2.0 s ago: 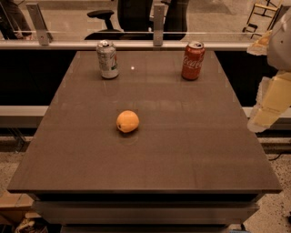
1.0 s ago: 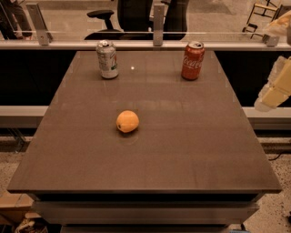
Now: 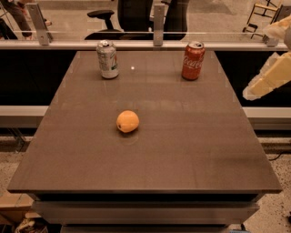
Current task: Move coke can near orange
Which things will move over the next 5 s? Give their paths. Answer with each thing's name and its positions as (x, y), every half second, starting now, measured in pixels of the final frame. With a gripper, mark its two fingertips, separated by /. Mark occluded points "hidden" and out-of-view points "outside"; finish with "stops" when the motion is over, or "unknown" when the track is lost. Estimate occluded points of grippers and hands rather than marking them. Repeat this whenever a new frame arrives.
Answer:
robot gripper: (246, 95)/(264, 31) (236, 91)/(257, 32) (228, 87)/(252, 32) (220, 84)/(248, 34) (216, 81)/(246, 38) (214, 79)/(246, 40) (213, 81)/(246, 41) (208, 76)/(242, 39) (204, 71)/(239, 37) (199, 67)/(235, 38) (195, 67)/(230, 42)

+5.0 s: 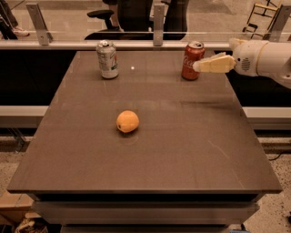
red coke can: (193, 61) (193, 61) (193, 61) (193, 61) (193, 61) (193, 61) (193, 61) (192, 60) (191, 60) (188, 59) (187, 59)
robot gripper: (195, 67)/(230, 42) (191, 65)/(224, 43) (186, 65)/(218, 45) (182, 65)/(212, 47) (178, 66)/(206, 48) (175, 64)/(201, 46) (173, 61)/(197, 41) (174, 55)/(191, 39) (175, 52)/(186, 39) (176, 50)/(182, 40) (176, 50)/(181, 40)

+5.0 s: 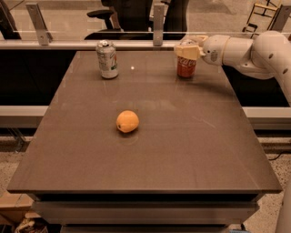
red coke can: (187, 59) (186, 57) (187, 53) (187, 51) (186, 51) (186, 54) (188, 58) (188, 65) (189, 71) (188, 80) (183, 88)
robot gripper: (176, 50)/(181, 40) (173, 49)/(180, 38) (173, 44)/(181, 33) (173, 41)/(180, 30) (171, 41)/(179, 29) (170, 44)/(179, 31) (170, 49)/(180, 34) (171, 56)/(181, 40) (171, 62)/(181, 46) (171, 71)/(181, 55) (166, 78)/(175, 61)

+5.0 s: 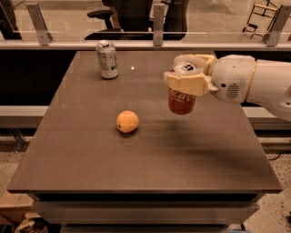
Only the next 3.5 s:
red coke can: (183, 88) (175, 95) (171, 101) (168, 106) (165, 107) (162, 107) (161, 107) (159, 107)
robot gripper: (166, 78)/(175, 61) (159, 86)/(167, 69) (154, 92)/(162, 76) (152, 97)/(159, 81) (149, 101)/(156, 83) (147, 100)/(153, 83) (145, 100)/(151, 83) (144, 100)/(150, 83)

